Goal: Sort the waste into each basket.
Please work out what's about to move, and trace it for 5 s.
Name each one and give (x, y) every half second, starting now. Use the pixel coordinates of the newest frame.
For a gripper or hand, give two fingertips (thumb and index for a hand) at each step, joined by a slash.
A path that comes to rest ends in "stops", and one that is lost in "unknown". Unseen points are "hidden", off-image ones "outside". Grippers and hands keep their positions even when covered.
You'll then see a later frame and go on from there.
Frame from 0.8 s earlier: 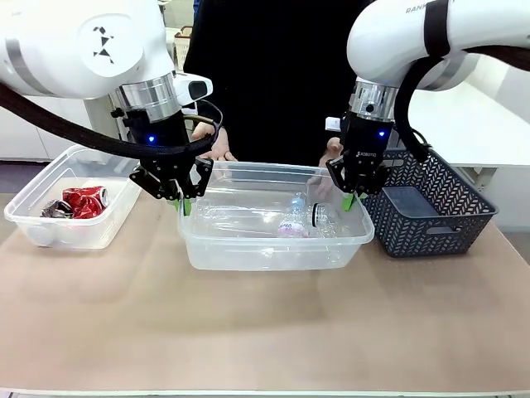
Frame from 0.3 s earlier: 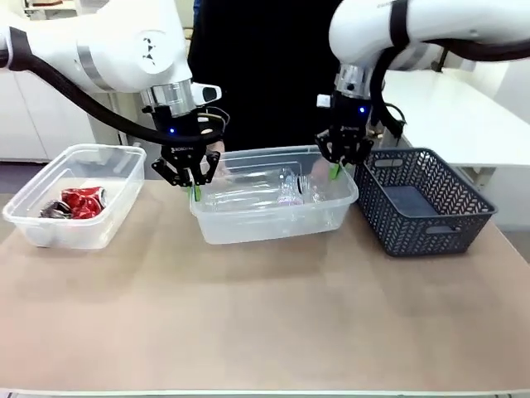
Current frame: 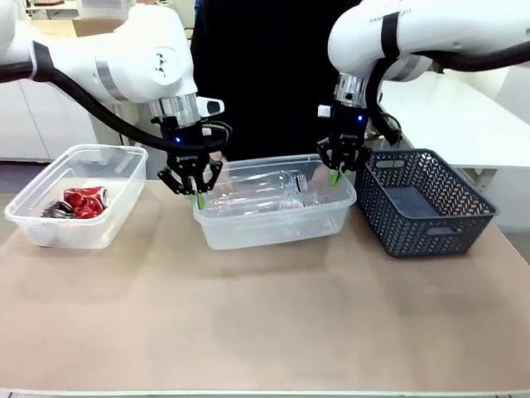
clear plastic bin holding bottles: (275, 201) (275, 196) (274, 196) (274, 196) (273, 196) (272, 197) (271, 192) (253, 173) (202, 182) (173, 201) (173, 201)
crushed bottle with pink label and blue cap: (291, 201) (291, 195) (291, 195) (290, 196) (290, 197) (290, 197) (288, 192) (278, 178) (199, 196) (168, 216) (168, 216)
clear bottle with black neck ring: (255, 190) (256, 184) (255, 184) (255, 185) (254, 186) (253, 187) (253, 183) (245, 163) (207, 167) (185, 183) (185, 183)
hand on the left: (218, 157)/(230, 186) (217, 148)/(230, 183) (216, 148)/(230, 183) (217, 151)/(232, 183) (218, 153)/(234, 183) (219, 155)/(235, 183) (218, 151)/(235, 179) (200, 129)/(211, 158) (207, 130)/(208, 152) (200, 148)/(194, 162) outside
hand on the right: (333, 160)/(309, 187) (333, 154)/(310, 182) (332, 154)/(309, 182) (332, 155)/(308, 182) (332, 155)/(308, 182) (332, 155)/(307, 182) (331, 151)/(306, 177) (329, 143)/(313, 172) (270, 169)/(263, 201) (307, 172)/(302, 178) outside
robot's left gripper: (202, 208)/(198, 208) (202, 202)/(198, 202) (209, 200)/(189, 202) (213, 185)/(188, 187) (205, 152)/(164, 160) (206, 151)/(165, 161) (207, 150)/(166, 160) (179, 89)/(149, 119) (75, 48)/(88, 102) (112, 47)/(112, 99) (108, 46)/(108, 99)
robot's right gripper: (335, 184)/(333, 184) (336, 180)/(334, 180) (341, 181)/(329, 180) (347, 160)/(324, 153) (361, 134)/(330, 118) (361, 139)/(330, 124) (362, 136)/(331, 121) (446, 89)/(449, 38) (485, 126)/(505, 69) (496, 105)/(520, 42) (494, 109)/(518, 47)

